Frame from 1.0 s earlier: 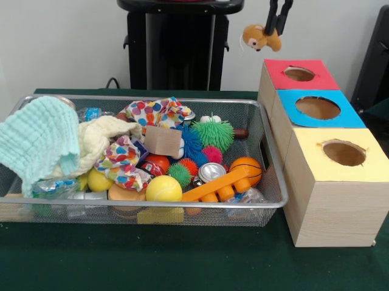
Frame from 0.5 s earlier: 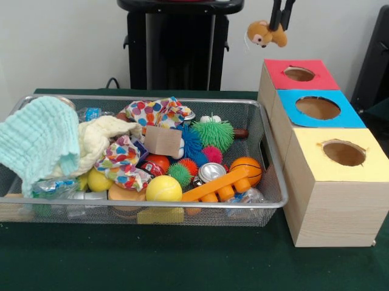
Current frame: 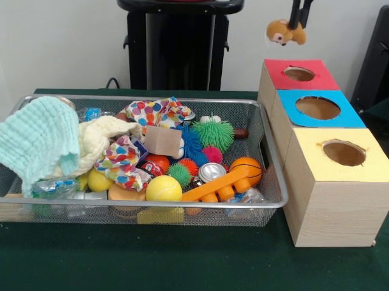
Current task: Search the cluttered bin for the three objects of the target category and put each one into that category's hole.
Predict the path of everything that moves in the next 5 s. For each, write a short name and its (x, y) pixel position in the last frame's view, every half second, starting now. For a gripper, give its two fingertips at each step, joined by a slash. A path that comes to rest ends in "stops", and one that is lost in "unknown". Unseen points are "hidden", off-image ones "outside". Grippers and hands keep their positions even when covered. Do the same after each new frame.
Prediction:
small brown plush animal: (286, 32) (301, 37) (299, 47) hidden hidden hidden hidden hidden hidden hidden hidden
gripper: (295, 28)/(295, 28) (311, 33)/(311, 33) (309, 44)/(309, 44) (306, 48)/(300, 49) (306, 48)/(291, 48) (306, 48)/(291, 48) (308, 48)/(292, 48) (311, 48)/(294, 49) (310, 50)/(291, 50) (311, 48)/(290, 47) (318, 44)/(297, 44)

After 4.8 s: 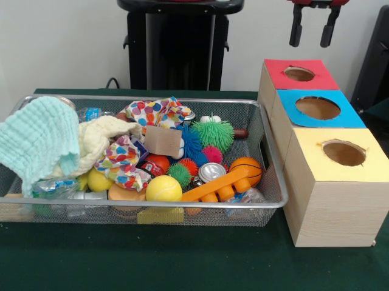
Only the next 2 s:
gripper: (317, 45)/(296, 45) (318, 42)/(296, 42) (316, 37)/(293, 36) (314, 37)/(291, 36) (321, 30)/(298, 29)

